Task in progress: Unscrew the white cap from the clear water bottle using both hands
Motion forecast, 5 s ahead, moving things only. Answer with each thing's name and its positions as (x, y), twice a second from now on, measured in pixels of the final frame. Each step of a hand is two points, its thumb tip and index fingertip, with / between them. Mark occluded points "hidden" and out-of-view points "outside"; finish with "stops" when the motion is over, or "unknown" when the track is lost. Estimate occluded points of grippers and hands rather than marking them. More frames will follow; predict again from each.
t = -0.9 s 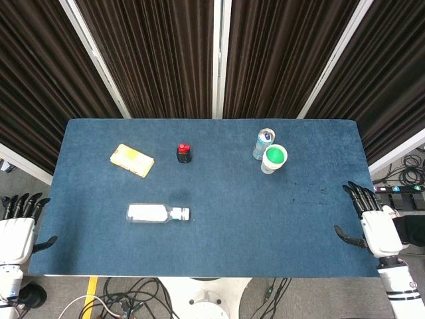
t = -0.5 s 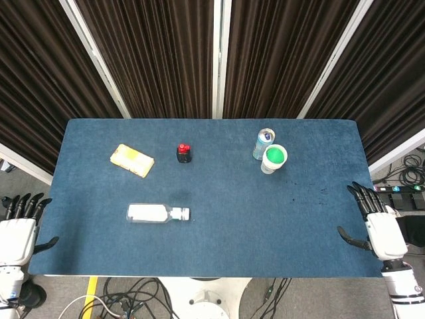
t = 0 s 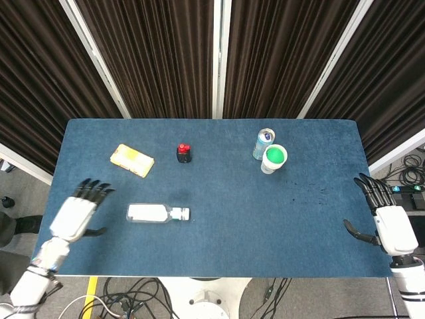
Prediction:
clear water bottle: (157, 213) (157, 213) (157, 213) (164, 213) (175, 203) (194, 210) (205, 213) (205, 213) stops
white bottle cap: (185, 214) (185, 214) (185, 214) (191, 210) (203, 196) (222, 205) (233, 211) (234, 210) (235, 207) stops
left robot hand: (106, 230)/(115, 190) (145, 225)/(157, 189) (146, 225)/(153, 197) (153, 224)/(154, 203) (166, 217)/(165, 195) (184, 223)/(184, 201) (195, 226)/(195, 204) (194, 225)/(195, 203) stops
right robot hand: (344, 220)/(354, 178) (344, 221)/(353, 179) (342, 222)/(351, 180) (336, 219)/(344, 177) (299, 219)/(296, 175) (265, 228)/(257, 191) (245, 234)/(234, 201) (242, 237)/(230, 202) (241, 243)/(227, 209) (240, 243)/(226, 209) (241, 230)/(229, 201)

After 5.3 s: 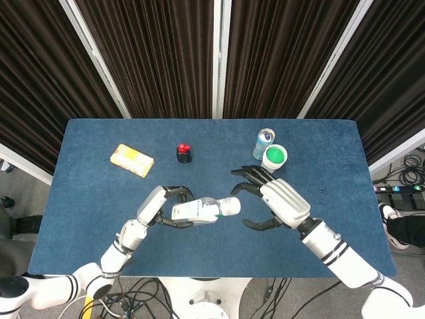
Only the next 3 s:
clear water bottle: (203, 210) (204, 210) (203, 209) (195, 207) (184, 206) (175, 209) (175, 205)
white bottle cap: (233, 205) (234, 206) (233, 204) (244, 199) (258, 195) (271, 205) (257, 211)
left robot hand: (193, 223)/(194, 201) (194, 223)/(194, 201) (193, 223)/(193, 200) (186, 220)/(186, 198) (176, 217)/(178, 195) (162, 219)/(172, 193) (143, 208)/(148, 174)
right robot hand: (242, 221)/(231, 194) (240, 216)/(229, 195) (236, 213)/(229, 194) (246, 208)/(241, 191) (259, 203)/(255, 187) (272, 212)/(268, 197) (259, 219)/(255, 205)

